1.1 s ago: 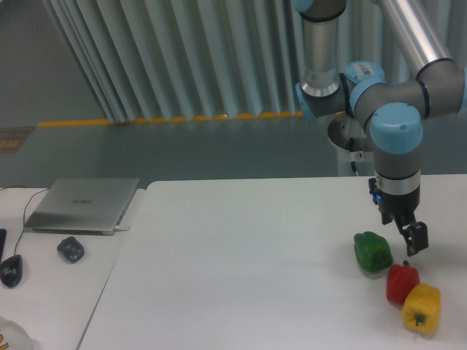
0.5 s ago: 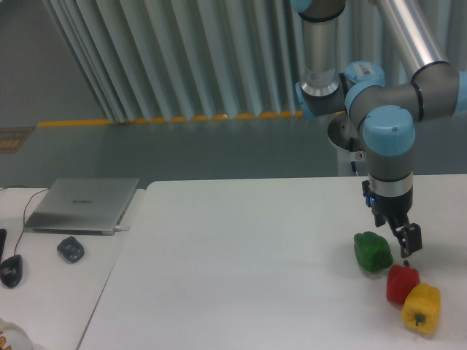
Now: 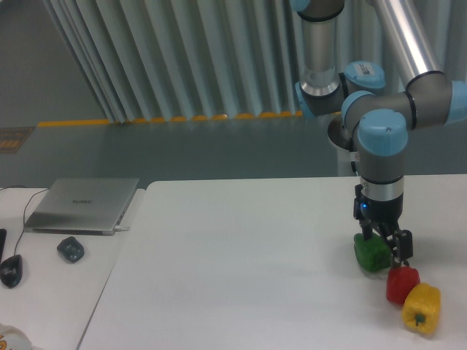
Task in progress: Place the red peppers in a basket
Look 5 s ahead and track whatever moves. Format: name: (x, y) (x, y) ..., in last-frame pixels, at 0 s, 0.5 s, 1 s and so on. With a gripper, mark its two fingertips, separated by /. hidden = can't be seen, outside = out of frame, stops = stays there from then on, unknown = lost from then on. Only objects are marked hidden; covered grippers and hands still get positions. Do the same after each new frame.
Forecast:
green bell pepper: (373, 252) (373, 252) (373, 252) (373, 252) (373, 252) (371, 252) (368, 250) (366, 248) (363, 246) (360, 244) (359, 242)
yellow bell pepper: (422, 309) (422, 309) (422, 309) (422, 309) (422, 309) (424, 309) (429, 311) stops
gripper: (395, 265)/(369, 240) (393, 265)/(363, 242) (422, 265)/(385, 245) (424, 269)/(387, 250) (425, 275)/(387, 256) (424, 278)/(386, 260) (420, 279)/(383, 260) (416, 278)/(378, 260) (416, 280)/(378, 262) (413, 282)/(381, 267) (411, 281)/(388, 270)

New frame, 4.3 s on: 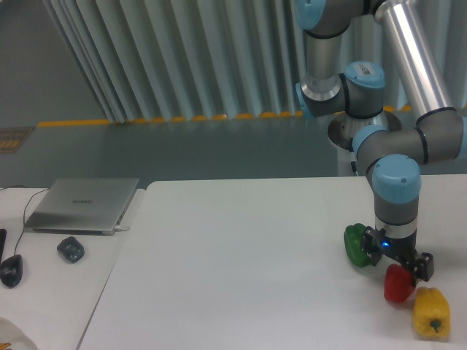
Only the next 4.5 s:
red bell pepper: (400, 283) (404, 280) (408, 277) (427, 273) (463, 268) hidden hidden hidden hidden hidden
gripper: (415, 282)/(378, 263) (411, 281)/(387, 270) (411, 277)/(389, 267) (444, 268)/(421, 258) outside/(465, 252) outside outside outside outside outside

